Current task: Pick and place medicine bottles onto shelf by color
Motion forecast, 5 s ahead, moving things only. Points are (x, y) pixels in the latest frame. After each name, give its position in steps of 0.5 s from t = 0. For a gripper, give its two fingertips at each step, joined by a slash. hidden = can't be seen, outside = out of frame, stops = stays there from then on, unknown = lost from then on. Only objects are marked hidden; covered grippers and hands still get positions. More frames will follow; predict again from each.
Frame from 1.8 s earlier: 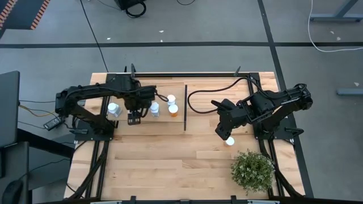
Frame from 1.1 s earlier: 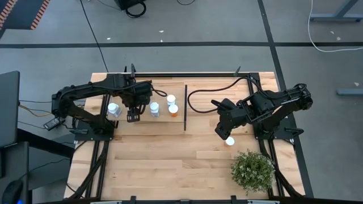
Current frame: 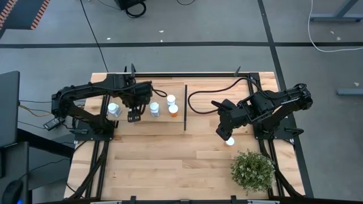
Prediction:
orange bottle with white cap: (229, 141) (229, 141) hidden hidden hidden hidden hidden hidden (181, 134) hidden hidden
robot's left gripper: (137, 104)/(138, 114) (140, 98)/(141, 108) (140, 89)/(143, 99) (137, 81)/(141, 92) (137, 83)/(141, 92) (137, 83)/(141, 92) (137, 84)/(140, 91) (137, 84)/(140, 92) (135, 83)/(138, 91) (134, 83)/(137, 91) (136, 89)/(138, 96)
robot's right gripper: (219, 129)/(227, 119) (218, 129)/(225, 119) (225, 143)/(230, 132) (229, 147)/(234, 137) (229, 147)/(234, 138) (228, 147)/(233, 140) (220, 146)/(224, 139) (197, 133)/(201, 126) (181, 143)/(184, 134) (178, 155)/(180, 146) (173, 155)/(175, 147)

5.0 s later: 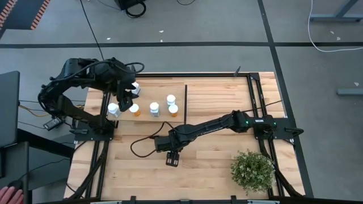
robot's left gripper: (136, 89)/(138, 96) (138, 100)/(139, 107) (132, 121)/(133, 128) (138, 135)/(140, 143) (168, 147)/(172, 159) (170, 145)/(175, 160) (172, 140)/(179, 154) (171, 141)/(178, 155) (172, 142)/(179, 155) (172, 143)/(178, 153) (172, 146)/(177, 154)
robot's right gripper: (173, 155)/(175, 147) (174, 154)/(176, 146) (175, 152)/(179, 138) (192, 134)/(196, 119) (210, 119)/(214, 103) (212, 119)/(218, 104) (217, 138)/(222, 122) (218, 145)/(225, 130) stops

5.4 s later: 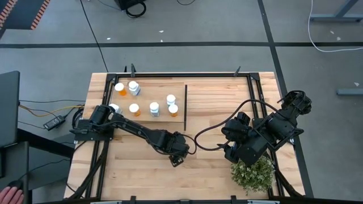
robot's left gripper: (173, 146)/(177, 154) (172, 147)/(176, 155) (173, 145)/(177, 153) (174, 137)/(178, 146) (171, 120)/(175, 129) (168, 101)/(173, 109) (161, 79)/(165, 88) (146, 88)/(151, 95) (150, 85)/(154, 92) (153, 87)/(157, 94) (152, 87)/(158, 95)
robot's right gripper: (218, 145)/(224, 129) (218, 145)/(224, 129) (218, 145)/(224, 129) (218, 144)/(224, 128) (218, 143)/(224, 127) (218, 143)/(224, 128) (218, 143)/(224, 127) (217, 141)/(223, 126) (215, 138)/(222, 123) stops

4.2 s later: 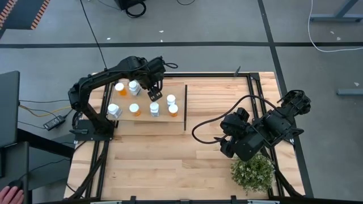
robot's left gripper: (152, 86)/(156, 93) (153, 87)/(158, 94) (152, 84)/(157, 93) (150, 73)/(157, 82) (141, 65)/(146, 75) (130, 65)/(134, 73) (132, 70)/(135, 77) (133, 70)/(137, 77) stops
robot's right gripper: (215, 138)/(222, 123) (215, 138)/(222, 123) (215, 138)/(222, 123) (197, 124)/(204, 109) (177, 97)/(184, 84) (165, 102)/(171, 90) (168, 102)/(174, 89) (169, 106)/(174, 93) stops

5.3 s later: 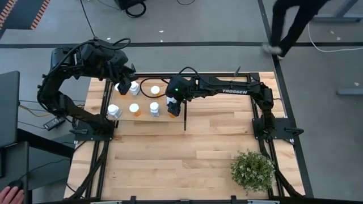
white medicine bottle: (171, 101) (173, 97) (175, 92) stops
robot's left gripper: (135, 72)/(138, 78) (135, 72)/(138, 78) (135, 72)/(138, 78) (135, 72)/(138, 78) (135, 72)/(138, 78) (135, 72)/(138, 78) (136, 75)/(139, 81) (136, 75)/(139, 81) (136, 74)/(139, 81) (131, 73)/(134, 78) (120, 86)/(120, 86)
robot's right gripper: (168, 105)/(172, 95) (168, 103)/(172, 96) (170, 99)/(173, 93) (177, 91)/(180, 85) (177, 91)/(181, 85) (175, 92)/(179, 86) (173, 91)/(177, 85) (173, 92)/(177, 85) (174, 91)/(179, 84) (183, 88)/(188, 81) (196, 80)/(197, 79)

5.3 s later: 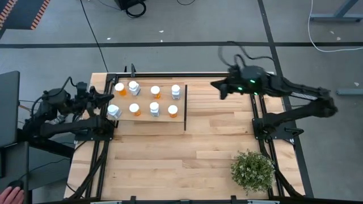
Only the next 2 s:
robot's left gripper: (116, 95)/(116, 95) (117, 95)/(117, 95) (123, 99)/(123, 99) (119, 100)/(119, 100) (115, 110)/(115, 110)
robot's right gripper: (209, 83)/(209, 83) (230, 81)/(230, 81) (230, 91)/(230, 91) (229, 95)/(229, 95) (227, 99)/(227, 99)

